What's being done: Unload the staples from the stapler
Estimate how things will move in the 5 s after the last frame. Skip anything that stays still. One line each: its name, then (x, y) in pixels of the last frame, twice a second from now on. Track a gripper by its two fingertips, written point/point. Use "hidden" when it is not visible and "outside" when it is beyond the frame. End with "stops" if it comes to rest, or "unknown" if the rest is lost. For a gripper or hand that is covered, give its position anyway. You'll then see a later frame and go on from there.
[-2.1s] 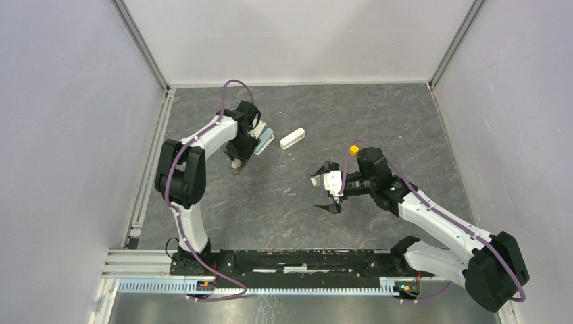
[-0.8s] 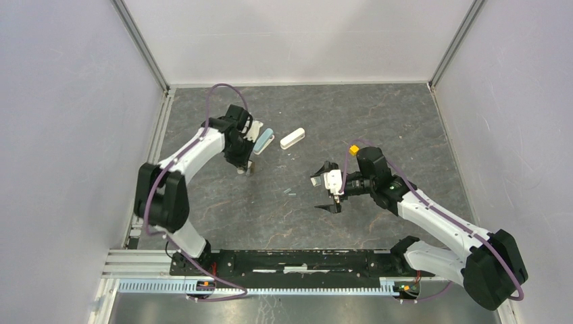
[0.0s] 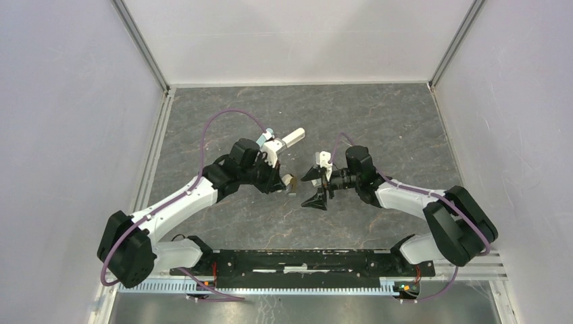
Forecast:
small beige stapler: (288, 182) (292, 188) (296, 191) (294, 189) (293, 188) (294, 193) (294, 192) (293, 187) (283, 186) (265, 176) (263, 180)
robot's left gripper: (283, 185)/(283, 185) (288, 192)/(289, 193) (291, 195)/(291, 196) (291, 193)/(291, 194) (285, 192)/(286, 193) (286, 198)/(286, 198) (285, 197)/(285, 198) (285, 193)/(285, 193) (275, 194)/(276, 195) (258, 181)/(259, 182) (264, 178)/(264, 178)
robot's right gripper: (301, 204)/(301, 180) (300, 205)/(299, 186) (297, 201)/(295, 187) (298, 201)/(296, 192) (299, 194)/(298, 187) (307, 193)/(306, 186) (304, 195)/(303, 188) (307, 201)/(304, 177) (317, 194)/(316, 170) (318, 194)/(319, 168) (320, 192)/(321, 167)

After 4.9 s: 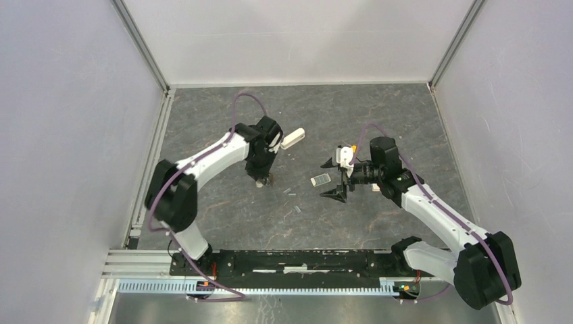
small beige stapler: (263, 180) (258, 178) (254, 177) (252, 175) (252, 175) hidden hidden hidden hidden hidden hidden
robot's left gripper: (261, 182)/(262, 182) (269, 170)/(269, 170) (251, 176)/(252, 176) (240, 173)/(252, 178) (241, 163)/(259, 168) (254, 171)/(271, 175) (279, 182)/(295, 191) (281, 182)/(290, 190) (278, 188)/(286, 195) (278, 191)/(284, 197) (283, 190)/(287, 194)
robot's right gripper: (320, 193)/(321, 167) (321, 191)/(323, 165) (322, 192)/(323, 166) (324, 189)/(326, 163) (328, 187)/(330, 160) (329, 192)/(331, 165) (334, 196)/(335, 170) stops

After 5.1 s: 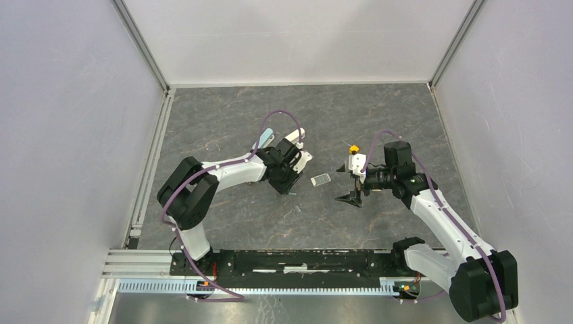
silver staple strip: hidden hidden hidden hidden hidden hidden (300, 189) (315, 191) (322, 192) stops
robot's left gripper: (284, 189)/(287, 193) (285, 188)/(288, 191) (286, 189)/(288, 191) (286, 189)/(288, 191) (287, 191)/(288, 191) (282, 194)/(282, 194) (295, 188)/(296, 189) (314, 191)/(315, 191) (320, 193)/(320, 194) stops
robot's right gripper: (335, 197)/(337, 171) (335, 197)/(337, 171) (335, 198)/(337, 172) (335, 198)/(337, 172) (336, 198)/(337, 172) (335, 199)/(336, 173) (327, 200)/(329, 180) (328, 186)/(329, 171) (324, 194)/(323, 181) stops

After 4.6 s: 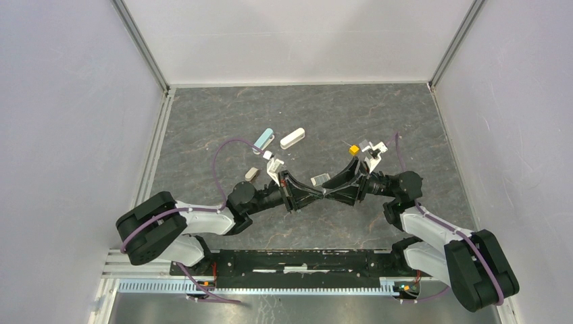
silver staple strip: (324, 192) (324, 193) (325, 193) (325, 193) (323, 186) (320, 176) stops
robot's left gripper: (323, 194)/(323, 194) (324, 194)/(324, 194) (325, 193)/(325, 194) (325, 193)/(325, 194) (316, 192)/(318, 197) (280, 187)/(285, 192) (273, 193)/(280, 197) stops
robot's right gripper: (323, 193)/(322, 184) (324, 192)/(323, 185) (324, 191)/(323, 186) (324, 189)/(324, 187) (323, 188)/(323, 186) (320, 171)/(321, 169) stops

